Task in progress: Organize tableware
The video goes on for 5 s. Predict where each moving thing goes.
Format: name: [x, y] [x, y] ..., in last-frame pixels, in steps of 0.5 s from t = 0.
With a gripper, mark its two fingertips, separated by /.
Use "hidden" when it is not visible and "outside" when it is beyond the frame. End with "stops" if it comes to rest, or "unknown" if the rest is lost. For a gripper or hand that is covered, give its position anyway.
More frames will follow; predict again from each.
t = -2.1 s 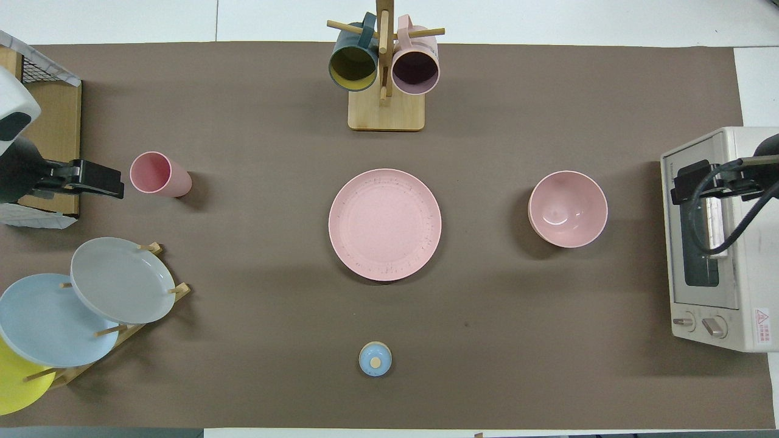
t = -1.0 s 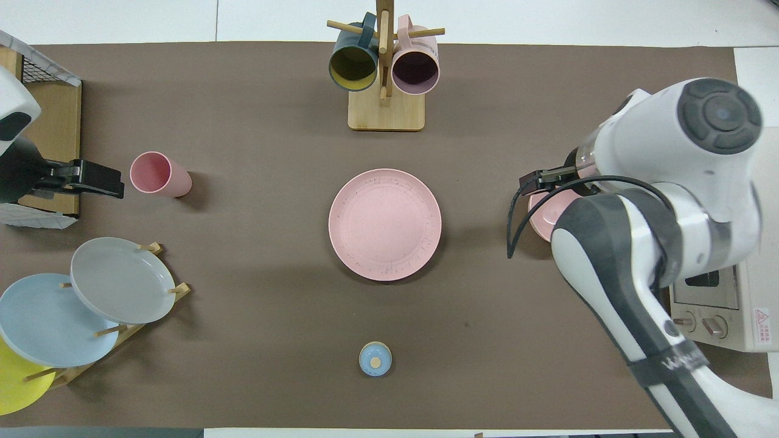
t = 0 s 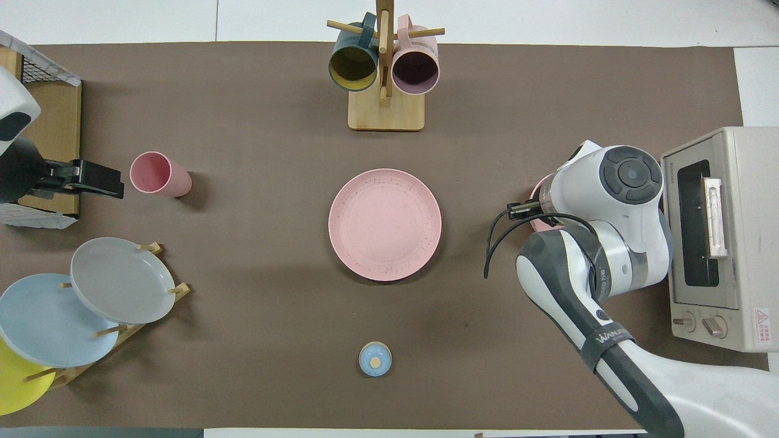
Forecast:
pink bowl: [570, 208] [499, 209] [392, 212] [388, 218] stops
pink cup: [159, 174] [159, 174] [159, 174] [159, 174] [159, 174] [159, 174] [159, 174] [159, 174] [159, 174] [147, 159] [245, 183]
robot's left gripper: [115, 189]/[48, 190] [115, 189]/[48, 190] [115, 189]/[48, 190] [114, 189]/[47, 190] [127, 177]/[64, 178] [183, 156]/[134, 157] [190, 163]/[143, 166] [195, 168]/[152, 173] [182, 172]/[169, 174] [165, 151]/[162, 152] [290, 176]/[287, 177]
robot's right gripper: [539, 210]/[521, 213] [510, 211]/[507, 211] [389, 210]/[387, 210] [358, 210]/[356, 209] [353, 218]/[350, 218] [379, 209]/[350, 207] [554, 167]/[503, 172] [700, 176]/[634, 183] [739, 207]/[674, 207] [745, 204]/[680, 209] [744, 201]/[679, 207]

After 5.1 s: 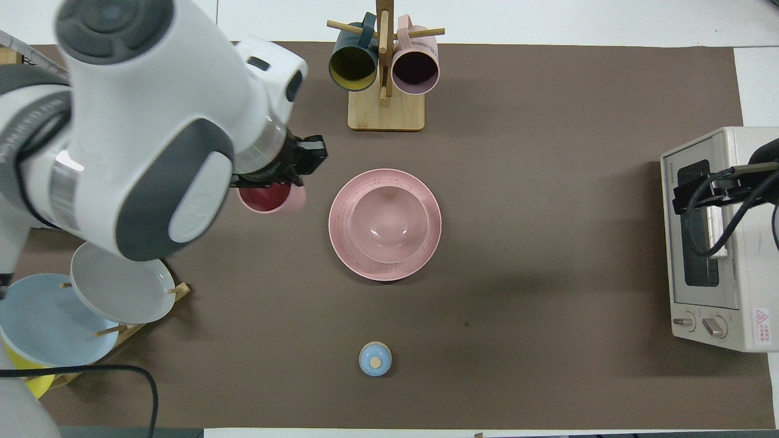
pink cup: [270, 190] [336, 207] hidden hidden hidden [391, 224] stops
robot's left gripper: [326, 189]/[323, 189] [392, 204]/[389, 205] [396, 210]/[395, 211] [403, 214]/[401, 215] [415, 213]/[394, 224] [401, 186]/[355, 212] [219, 153]/[157, 173] [151, 194]/[85, 203] [154, 208]/[88, 215] [152, 207]/[86, 214] [150, 207]/[83, 210]
robot's right gripper: [743, 201]/[677, 207] [743, 201]/[677, 206] [753, 203]/[686, 207] [759, 203]/[693, 207] [757, 203]/[691, 207] [758, 203]/[691, 207] [762, 204]/[695, 207] stops

